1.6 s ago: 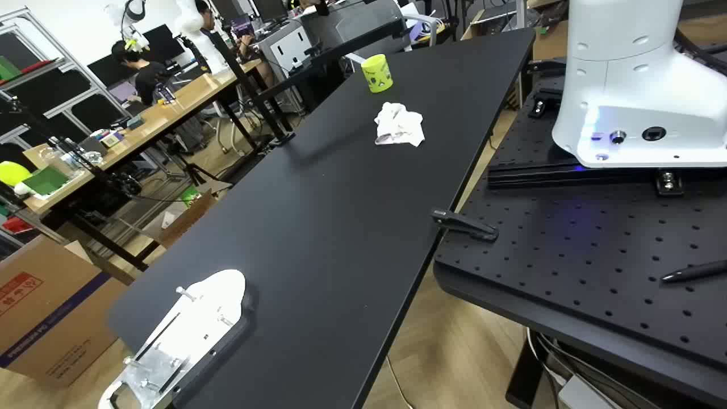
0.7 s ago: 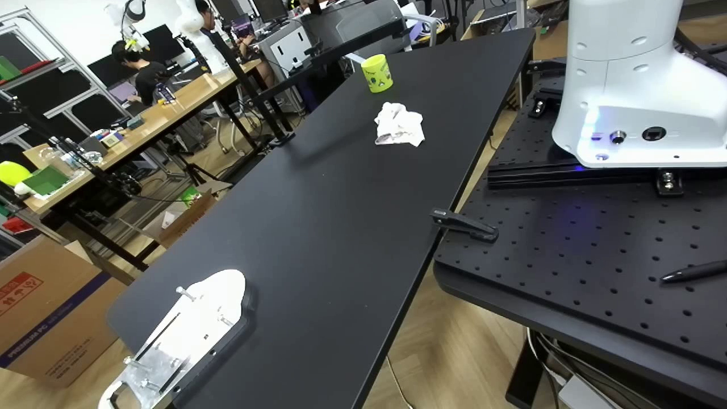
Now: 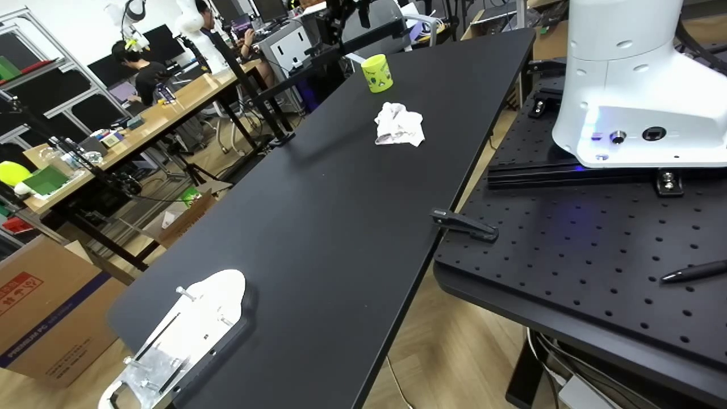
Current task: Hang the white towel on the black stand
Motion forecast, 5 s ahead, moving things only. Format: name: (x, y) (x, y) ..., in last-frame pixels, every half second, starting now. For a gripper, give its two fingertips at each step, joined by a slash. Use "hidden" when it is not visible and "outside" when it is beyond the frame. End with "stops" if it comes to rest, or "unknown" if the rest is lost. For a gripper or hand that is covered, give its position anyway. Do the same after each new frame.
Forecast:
white towel: (399, 125) (399, 125) (399, 125) (399, 125) (399, 125) (399, 125) (399, 126) (395, 124) (387, 118) (379, 113) (373, 76)
black two-finger gripper: (341, 49)/(367, 27) (352, 63)/(378, 41) (363, 77)/(389, 54) (374, 94)/(401, 70) (379, 107)/(407, 85) (378, 118)/(406, 99) (380, 120)/(399, 110) (378, 112)/(389, 108) (367, 102)/(375, 98) (356, 92)/(362, 89) (348, 48)/(352, 45)

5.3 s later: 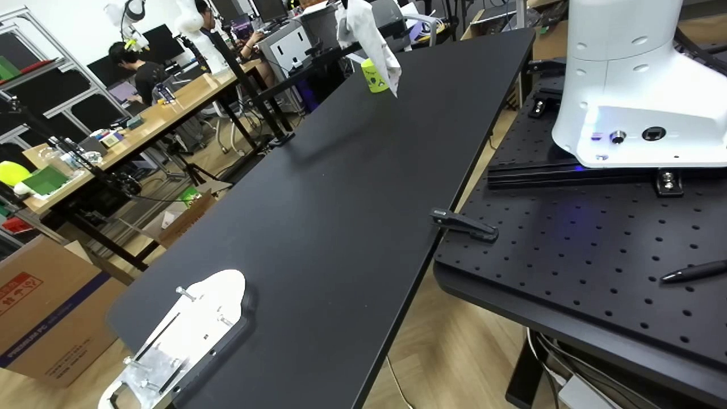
white towel: (370, 42) (382, 33) (393, 23) (397, 21) (397, 24) (397, 28) (400, 66) (404, 113) (404, 123) stops
black two-finger gripper: (344, 8)/(348, 6) outside outside outside outside (368, 28)/(378, 19) (348, 31)/(364, 16) (322, 34)/(347, 12) (332, 53)/(360, 29) (352, 76)/(380, 51) (385, 97)/(416, 74)

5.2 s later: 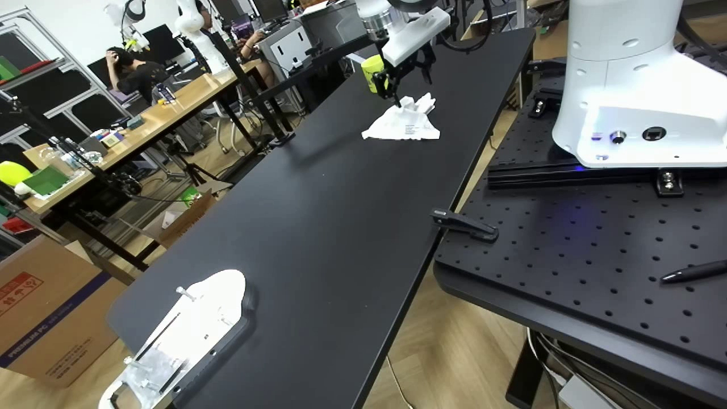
white towel: (404, 123) (404, 123) (404, 123) (404, 123) (398, 113) (381, 68) (363, 38) (356, 21) (373, 27) (383, 33) (379, 39)
black two-finger gripper: (399, 106)/(431, 83) (400, 110)/(426, 92) (401, 115)/(421, 101) (402, 120)/(413, 112) (391, 102)/(395, 100) (367, 52)/(371, 50) outside outside outside (370, 18)/(375, 15) (370, 26)/(380, 19)

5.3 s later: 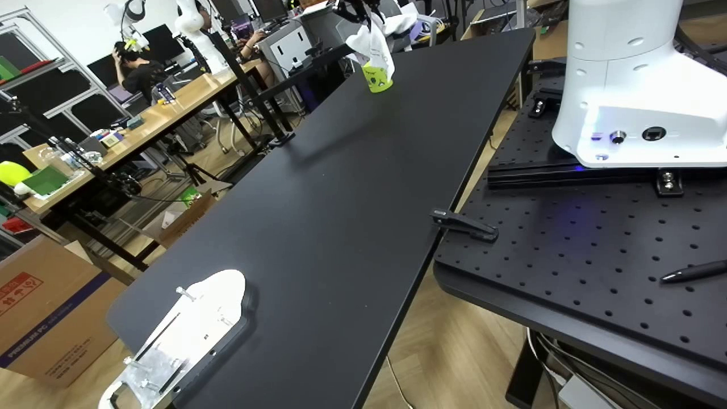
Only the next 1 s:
black two-finger gripper: (369, 31)/(383, 22) (355, 25)/(377, 9) (346, 22)/(374, 1)

